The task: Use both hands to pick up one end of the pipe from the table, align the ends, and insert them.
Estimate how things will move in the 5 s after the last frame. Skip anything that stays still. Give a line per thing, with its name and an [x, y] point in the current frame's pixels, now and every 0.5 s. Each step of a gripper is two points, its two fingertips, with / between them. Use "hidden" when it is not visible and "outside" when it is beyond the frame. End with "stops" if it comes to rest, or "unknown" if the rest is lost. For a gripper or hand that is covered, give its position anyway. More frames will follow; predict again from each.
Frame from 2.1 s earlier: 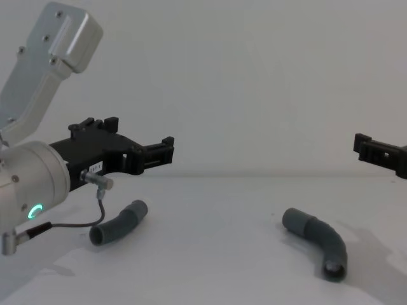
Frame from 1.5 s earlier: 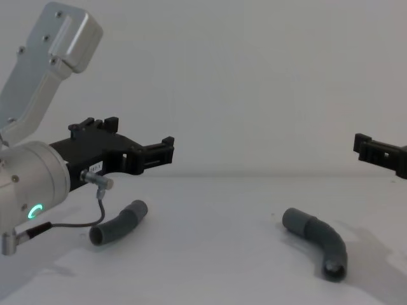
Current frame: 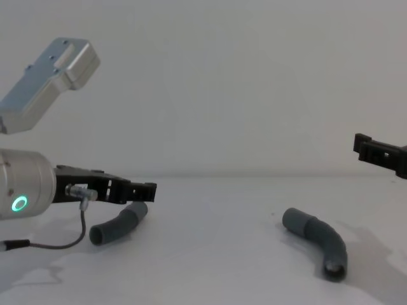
robot's left gripper: [103, 175]/[153, 190] [108, 187]/[157, 199] [106, 200]/[154, 211] [108, 202]/[154, 215] [110, 209]/[156, 222] [107, 213]/[153, 228] [109, 215]/[149, 229] [111, 216]/[146, 229] [112, 217]/[144, 228] [114, 218]/[141, 228] [116, 219]/[138, 227]
robot's right gripper: [358, 136]/outside [358, 136]/outside [358, 136]/outside [358, 136]/outside [358, 136]/outside [358, 136]/outside [358, 136]/outside [358, 136]/outside [358, 136]/outside [329, 139]/[386, 128] [290, 164]/[345, 152]

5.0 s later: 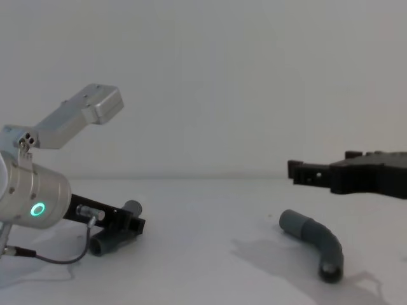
gray hose with white connector: [120, 226] [120, 225] [119, 225] [119, 225] [119, 225] [119, 225] [119, 225] [119, 225] [119, 225] [121, 213] [125, 192]
gray hose with wide socket: [317, 240] [318, 240] [318, 240] [318, 240] [318, 240] [318, 240] [318, 240] [317, 240] [316, 240] [321, 229] [329, 209]
robot's left gripper: [116, 219]/[138, 227] [118, 220]/[136, 226] [119, 220]/[135, 226] [119, 220]/[135, 226] [119, 220]/[135, 226] [119, 220]/[135, 226] [119, 220]/[135, 226] [119, 220]/[135, 226] [119, 220]/[135, 226] [123, 214]/[139, 221] [127, 183]/[141, 194]
robot's right gripper: [290, 164]/[345, 152] [281, 184]/[336, 172] [284, 204]/[338, 191] [285, 221]/[338, 207] [288, 231]/[340, 217] [288, 238]/[340, 223] [291, 239]/[334, 227] [303, 236]/[321, 231] [309, 235]/[318, 232] [307, 221]/[316, 218] [312, 192]/[320, 188]

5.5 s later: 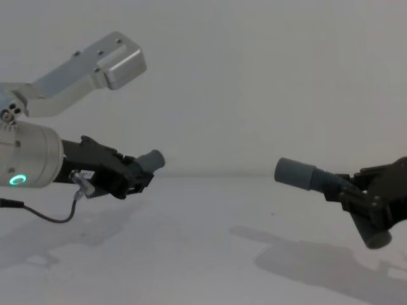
gray hose with white connector: [128, 172] [142, 178] [156, 183] [172, 187] [184, 190] [190, 191] [195, 192] [195, 191] [193, 189] [195, 189] [198, 187]
gray hose with wide socket: [338, 190] [336, 183] [334, 187] [330, 198] [329, 204] [331, 205] [333, 205] [335, 207] stops
robot's left gripper: [135, 164]/[148, 177] [153, 169]/[164, 183] [171, 179]/[177, 195] [190, 183]/[193, 201] [200, 186]/[202, 205] [206, 188]/[207, 207] [209, 189]/[211, 206] [209, 187]/[211, 205] [208, 186]/[210, 203] [209, 187]/[211, 204] [212, 184]/[214, 201]
robot's right gripper: [325, 186]/[331, 179] [329, 178]/[333, 169] [324, 185]/[328, 175] [320, 201]/[324, 190] [317, 204]/[321, 194] [318, 205]/[321, 195] [322, 205]/[326, 195] [325, 206]/[329, 196] [324, 208]/[328, 198] [325, 203]/[330, 193] [328, 208]/[332, 198]

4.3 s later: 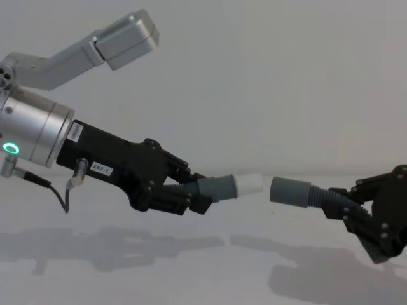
gray hose with white connector: [193, 189] [196, 188] [200, 187] [202, 187] [203, 187] [203, 183] [202, 184] [203, 186] stops
gray hose with wide socket: [336, 204] [338, 206] [338, 208] [340, 204] [342, 201] [341, 202] [342, 200] [340, 198] [335, 198] [330, 199] [325, 196]
robot's left gripper: [209, 187]/[210, 203] [211, 185]/[212, 202] [214, 182]/[216, 199] [216, 184]/[218, 200] [217, 183]/[218, 199] [217, 179]/[219, 195] [215, 181]/[217, 197] [216, 183]/[218, 200] stops
robot's right gripper: [325, 204]/[329, 194] [327, 205]/[331, 195] [327, 209]/[331, 199] [330, 204]/[334, 194] [332, 201]/[336, 191] [331, 203]/[335, 193] [331, 200]/[335, 190] [330, 197]/[334, 187] [325, 198]/[329, 188] [319, 198]/[323, 188] [314, 196]/[318, 186]

